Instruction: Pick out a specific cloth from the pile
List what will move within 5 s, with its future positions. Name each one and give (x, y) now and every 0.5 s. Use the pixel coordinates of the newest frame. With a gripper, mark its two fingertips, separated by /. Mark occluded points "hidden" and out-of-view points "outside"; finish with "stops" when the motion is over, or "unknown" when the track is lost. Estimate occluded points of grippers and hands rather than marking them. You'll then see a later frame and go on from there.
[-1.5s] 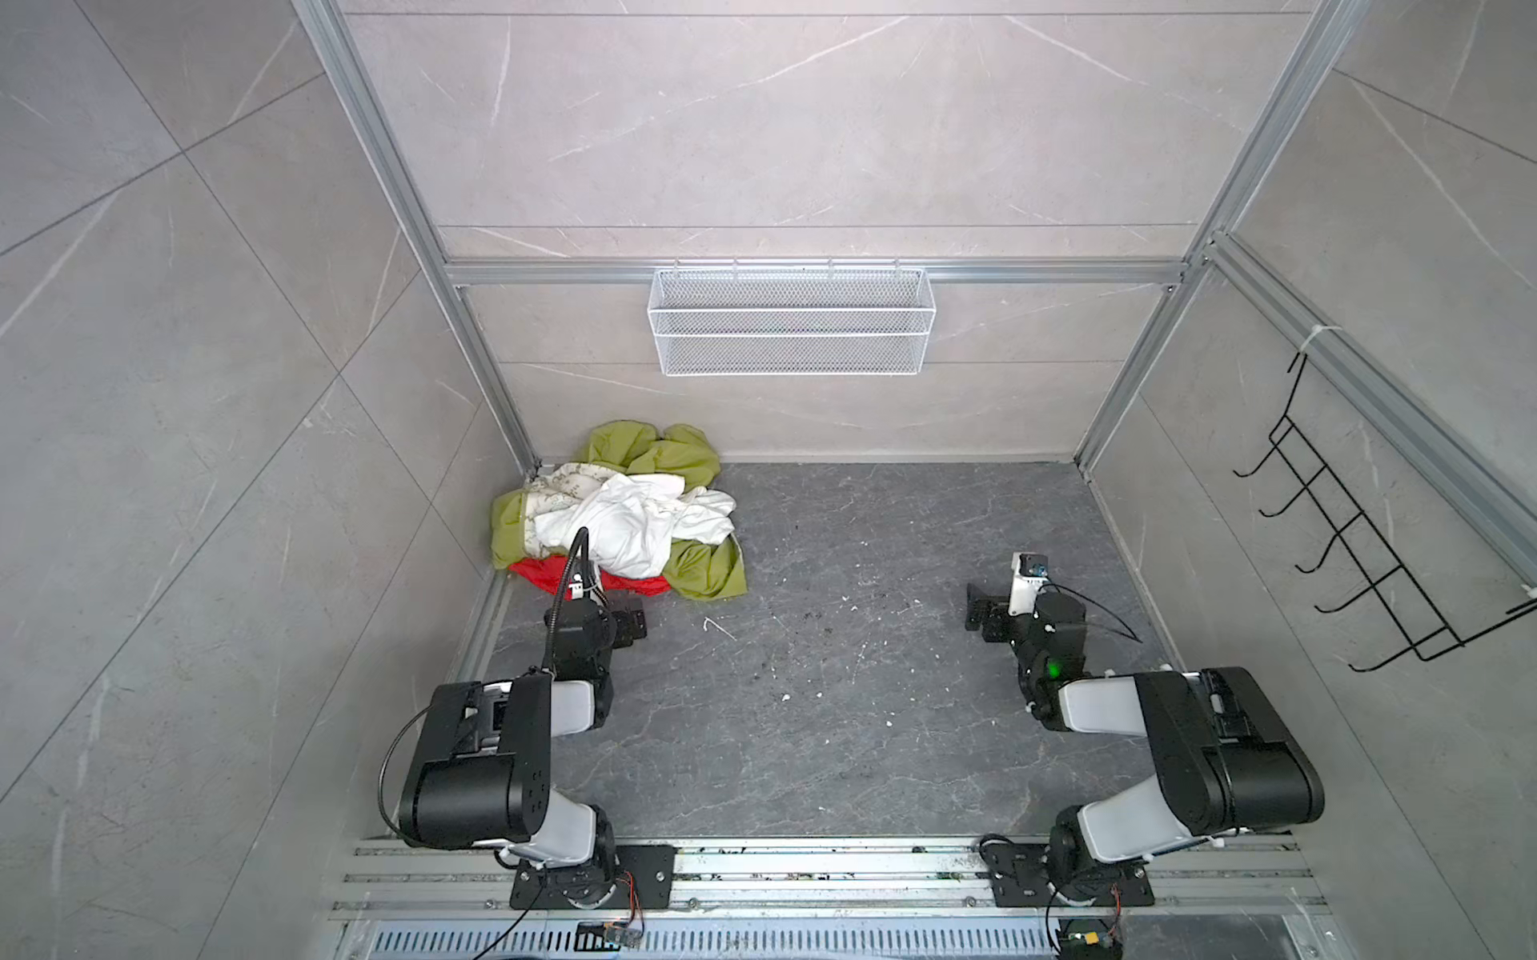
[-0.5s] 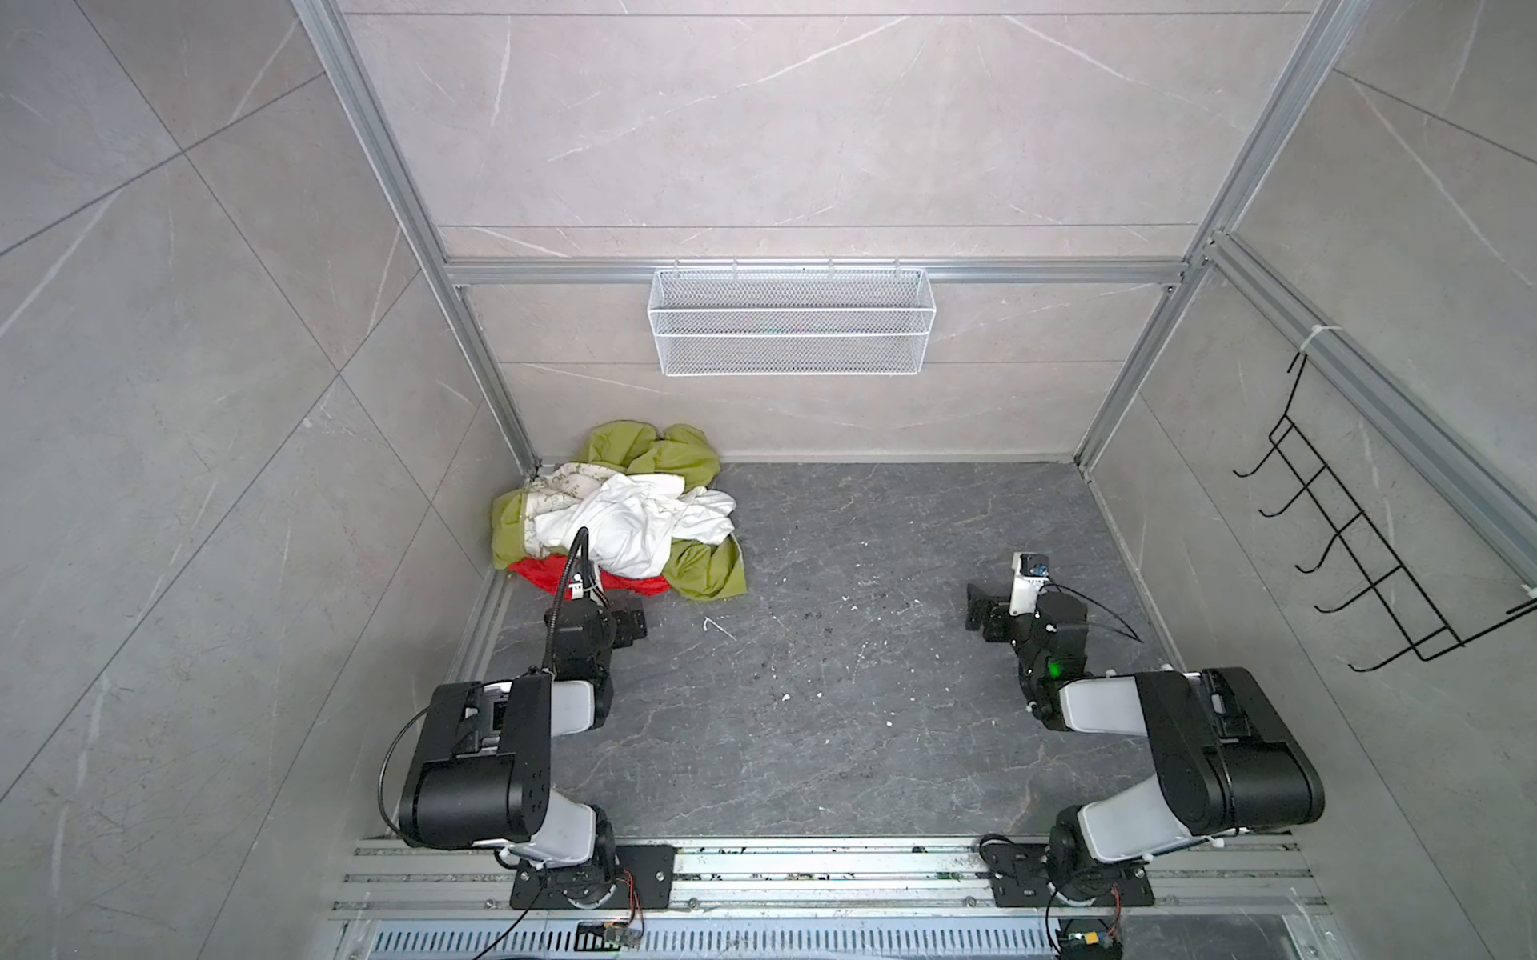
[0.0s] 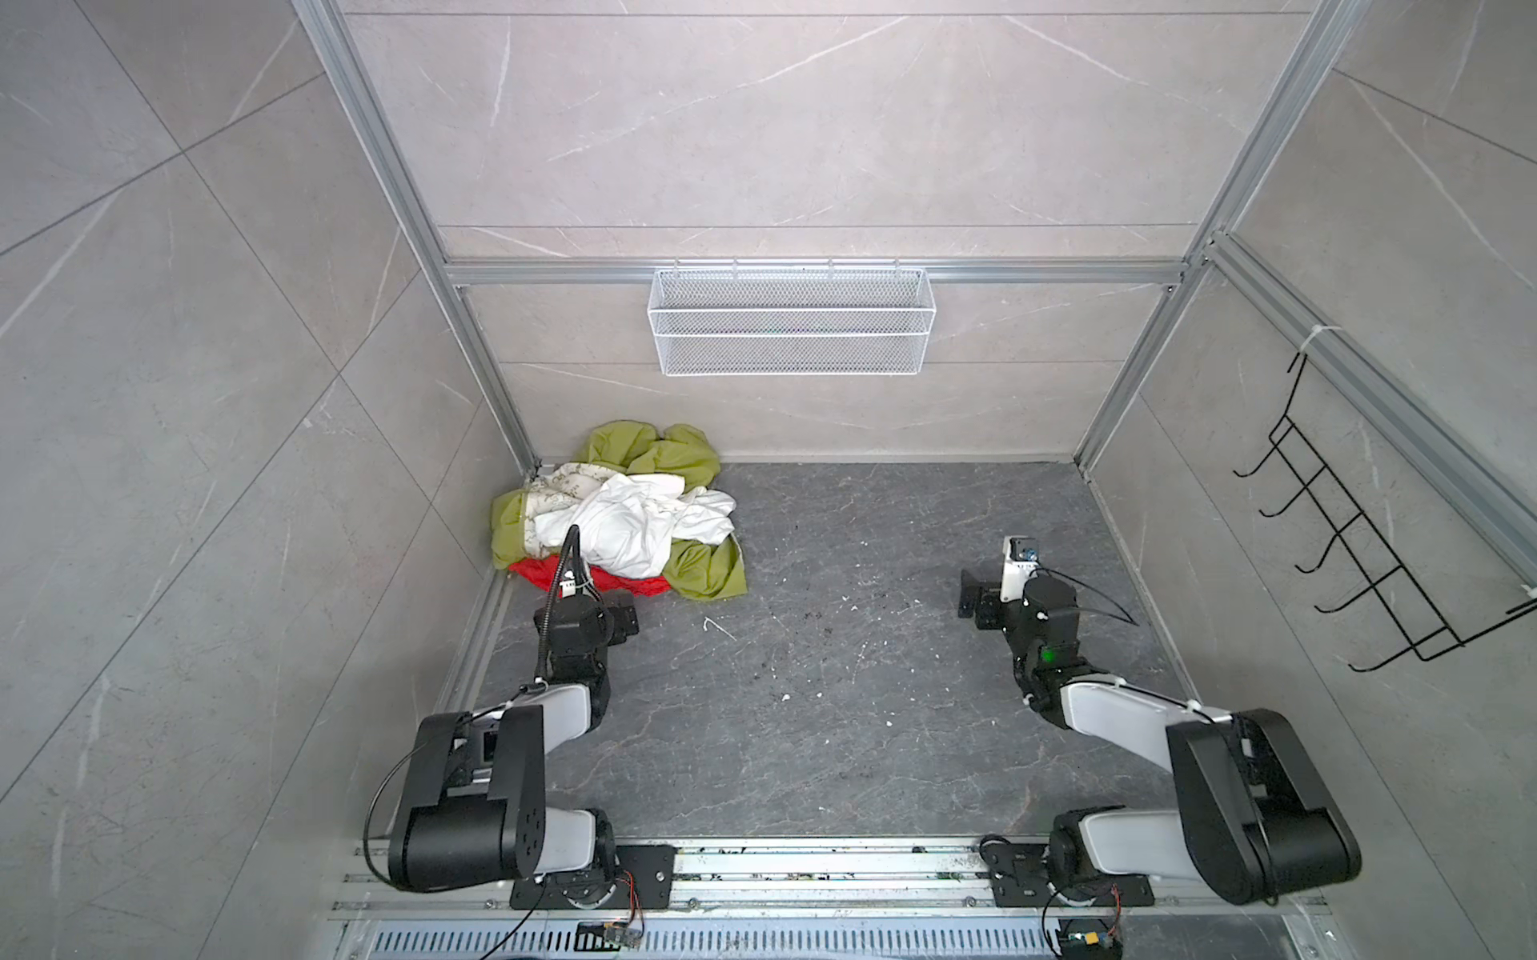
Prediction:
robot's left gripper: (564, 604)/(621, 592) (552, 592)/(601, 564) (541, 611)/(571, 566) (533, 606)/(542, 574) (543, 590)/(548, 561) (557, 588)/(559, 567) (566, 583)/(568, 572) (568, 578)/(568, 578) (566, 574)/(566, 574) (558, 562)/(558, 561) (565, 586)/(565, 586)
robot's right gripper: (964, 573)/(1024, 572) (901, 550)/(957, 550) (874, 539)/(925, 538) (865, 546)/(914, 543) (859, 547)/(907, 543) (856, 544)/(903, 540) stops

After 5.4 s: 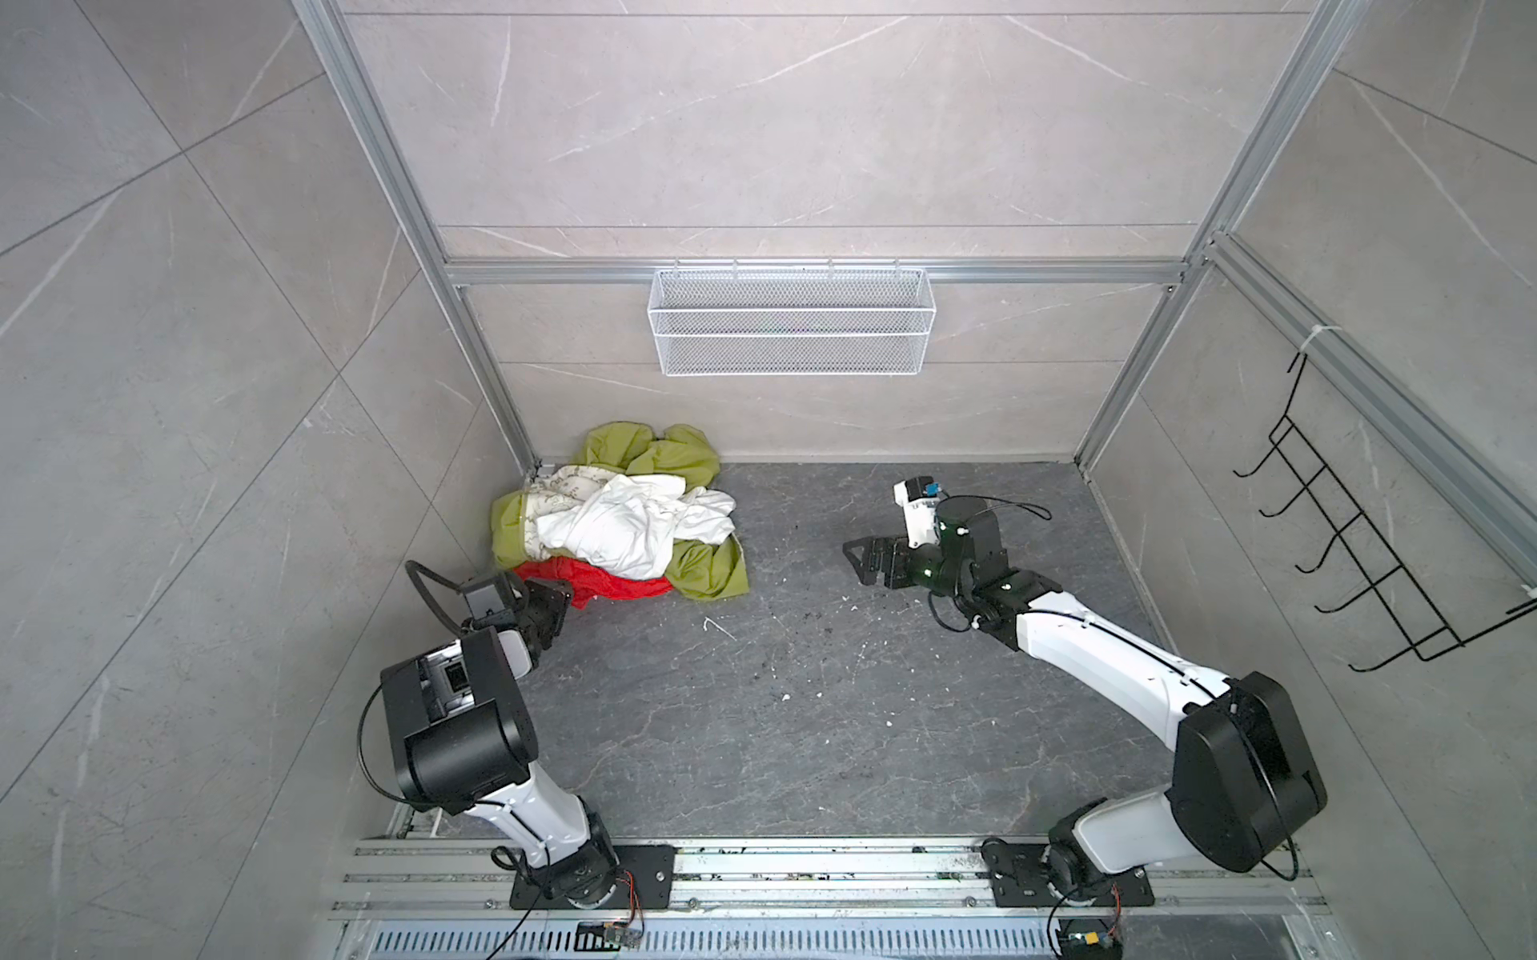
red cloth: (588, 574) (588, 576) (588, 576) (588, 574) (582, 575) (571, 581) (559, 587) (553, 590) (552, 592) (561, 596) (574, 587)
robot's left gripper: (563, 600)/(568, 583) (566, 592)/(573, 567) (569, 576)/(570, 575) (555, 544)/(555, 544) (548, 530)/(548, 529) (541, 521)/(541, 520) (529, 500)/(530, 499) (521, 490)/(522, 489) (515, 487)/(516, 487) (533, 514)/(534, 513) (537, 474)/(538, 473)
robot's right gripper: (845, 548)/(891, 543) (845, 548)/(892, 543) (845, 549)/(891, 544) (841, 552)/(888, 546) (837, 551)/(885, 545) (834, 554)/(881, 546) (829, 557)/(877, 547) (821, 563)/(869, 551) (803, 571)/(849, 552) (784, 581)/(830, 556) (777, 580)/(823, 551)

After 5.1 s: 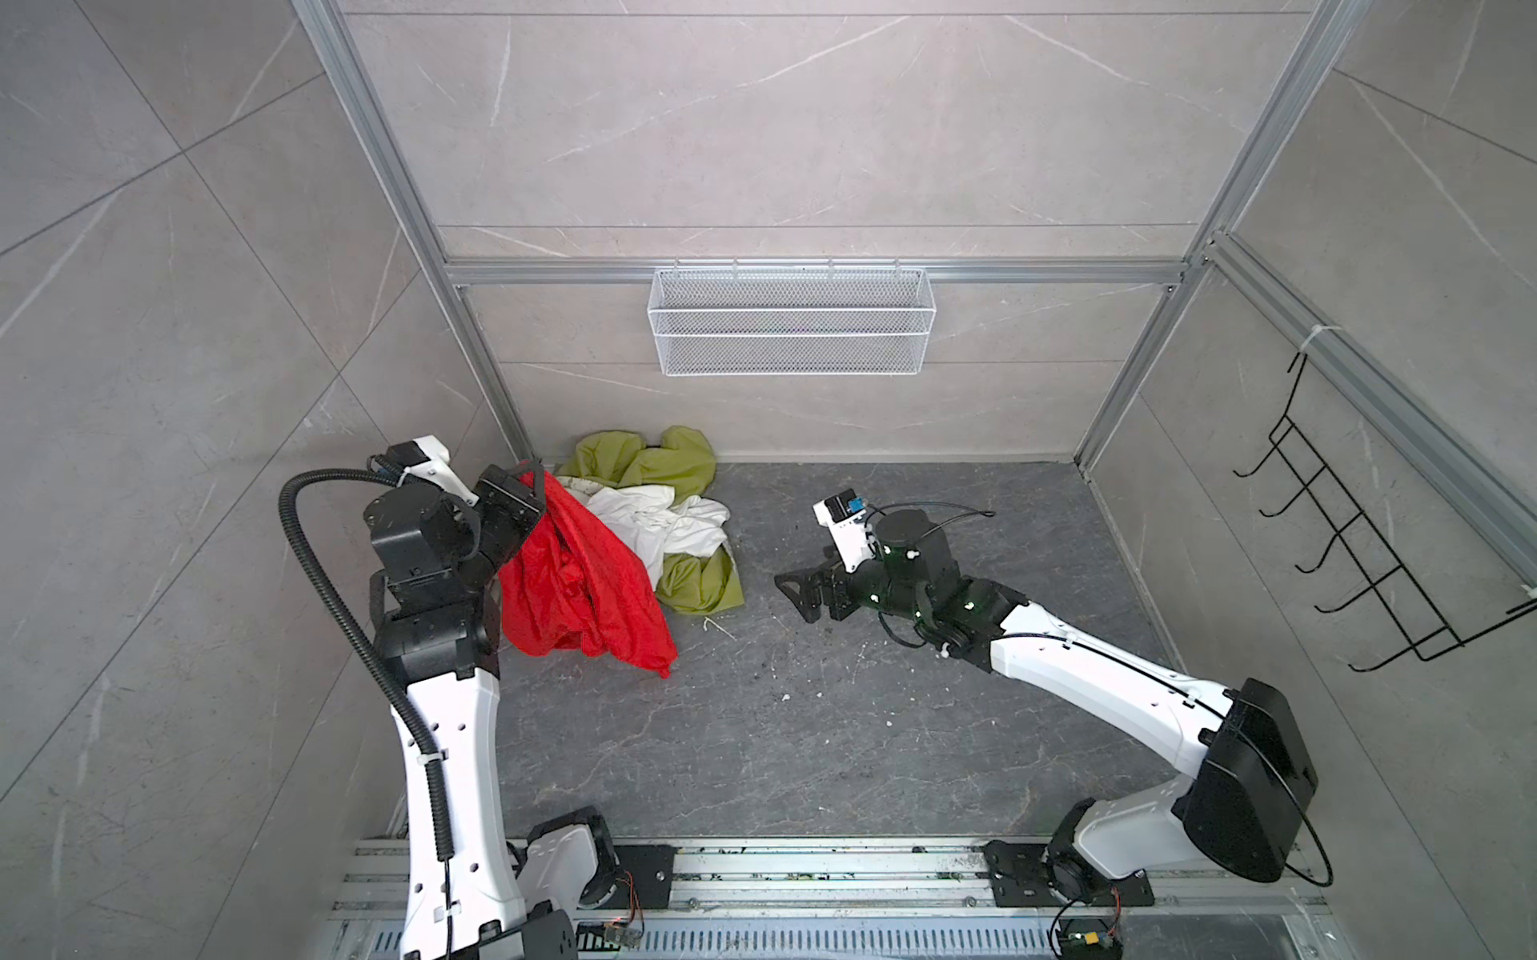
red cloth: (576, 583) (603, 569) (675, 571) (747, 578) (768, 578) (795, 574) (793, 575) (816, 586) (861, 581) (895, 573) (930, 569)
robot's left gripper: (540, 468)/(540, 467) (569, 453)/(570, 452) (659, 462)/(659, 461) (749, 475)/(749, 475) (789, 471)/(790, 471) (796, 464)/(797, 464) (796, 464)/(797, 464) (815, 471)/(816, 470) (863, 461)/(864, 461) (912, 459)/(913, 459) (928, 463)/(929, 463)
robot's right gripper: (777, 580)/(823, 552) (771, 585)/(817, 555) (754, 598)/(798, 562) (762, 586)/(809, 549) (775, 564)/(819, 536) (794, 551)/(810, 542) (813, 542)/(816, 541) (861, 538)/(864, 537) (906, 520)/(909, 519) (972, 497)/(975, 496) (989, 492)/(992, 492)

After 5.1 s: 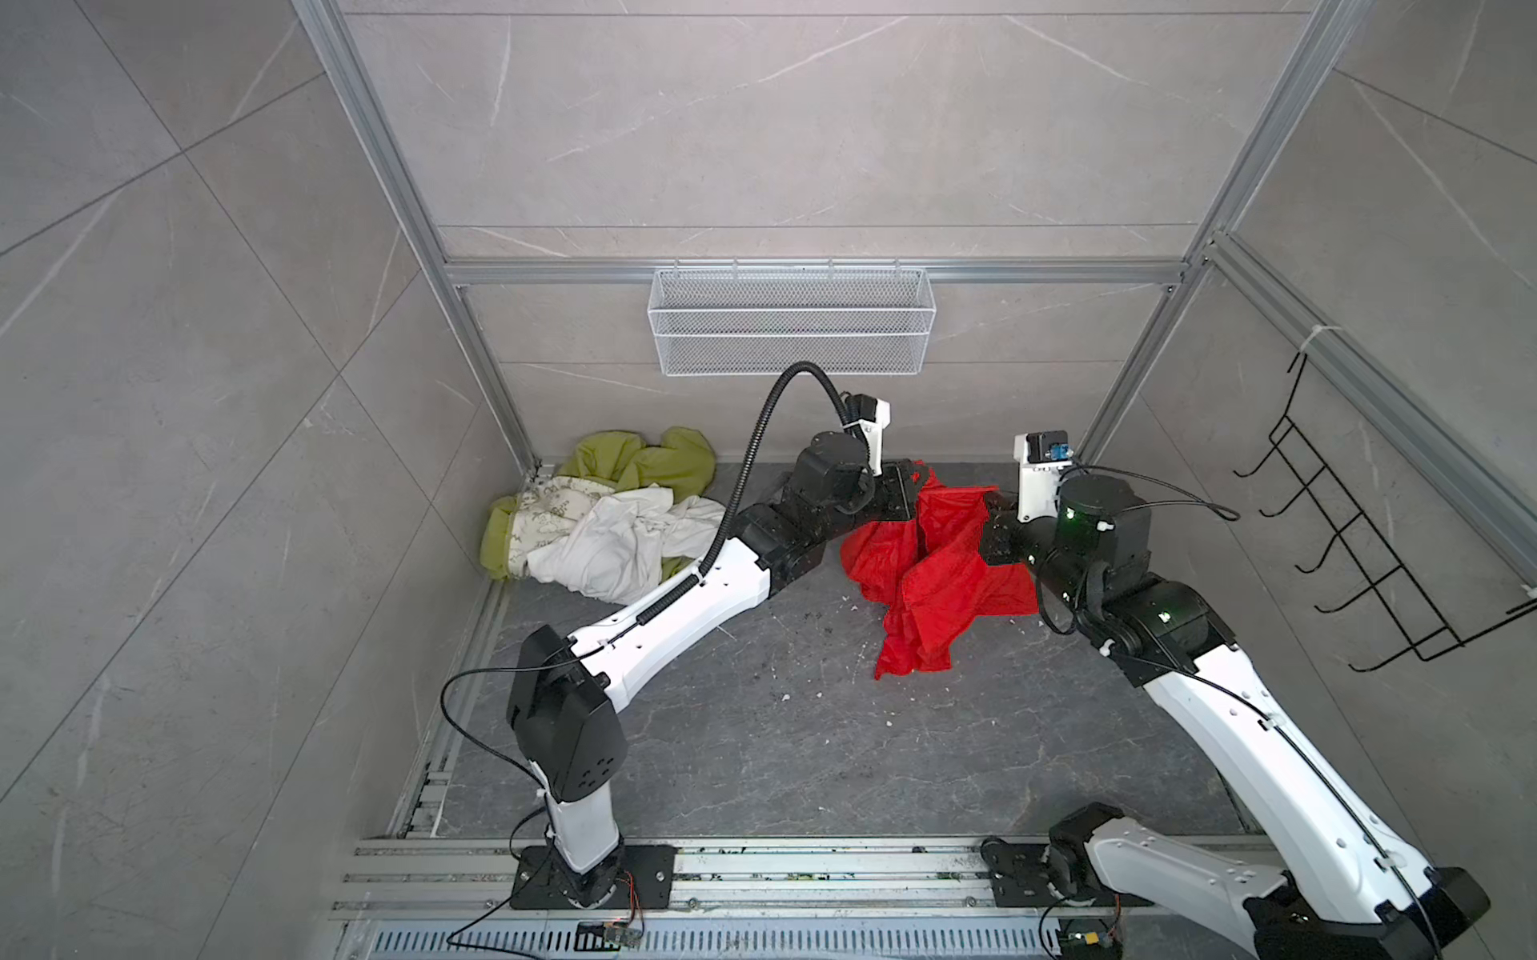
red cloth: (937, 569) (924, 588) (915, 598) (913, 607) (915, 616) (909, 622) (901, 622) (896, 623) (889, 626) stops
robot's left gripper: (924, 472)/(925, 472) (898, 510)/(898, 510) (891, 520)/(891, 520) (885, 536)/(886, 536) (865, 574)/(865, 574) (856, 594)/(857, 594) (844, 622)/(844, 622) (841, 633)/(842, 633) (835, 651)/(836, 651) (805, 661)/(815, 659) (789, 642)/(822, 637)
robot's right gripper: (987, 494)/(990, 494) (963, 530)/(966, 530) (961, 546)/(963, 546) (953, 568)/(956, 568) (934, 602)/(937, 602) (926, 625)/(928, 625) (915, 645)/(917, 645) (914, 661)/(916, 661) (910, 671)/(912, 671) (917, 676)/(932, 678) (925, 642)/(943, 644)

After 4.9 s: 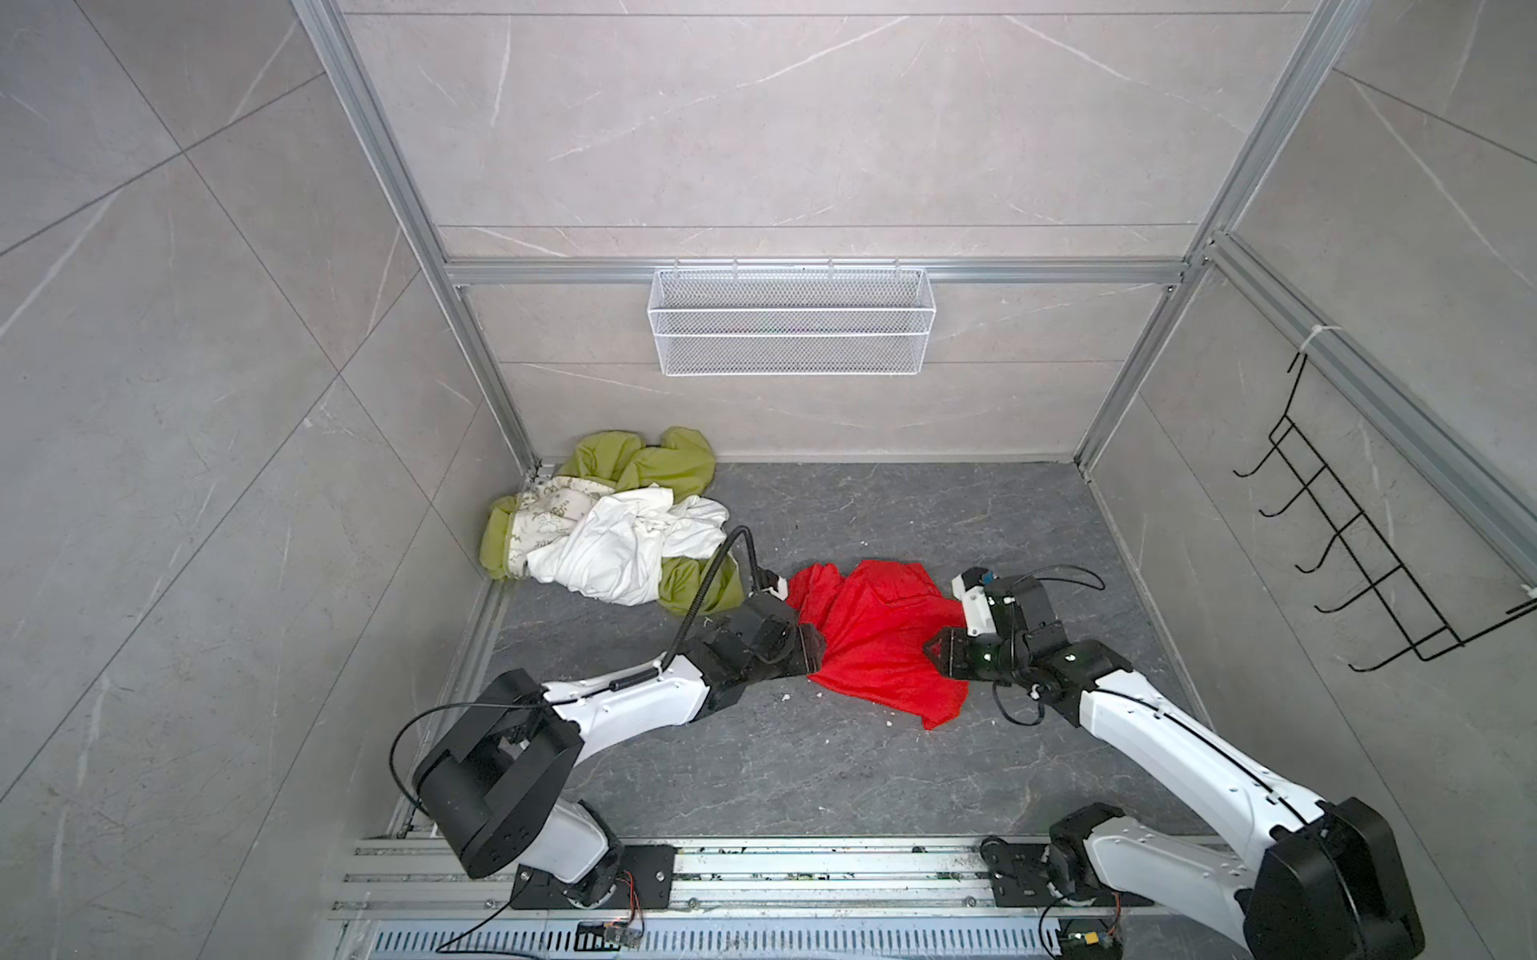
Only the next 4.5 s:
robot's left gripper: (792, 648)/(823, 642) (764, 627)/(807, 624) (708, 620)/(766, 617) (655, 640)/(716, 635) (584, 649)/(645, 632) (575, 625)/(634, 615) (579, 611)/(634, 603) stops
robot's right gripper: (923, 648)/(942, 650) (946, 599)/(968, 598) (980, 550)/(1034, 554) (964, 586)/(1029, 584) (966, 593)/(1029, 593) (989, 586)/(1051, 595) stops

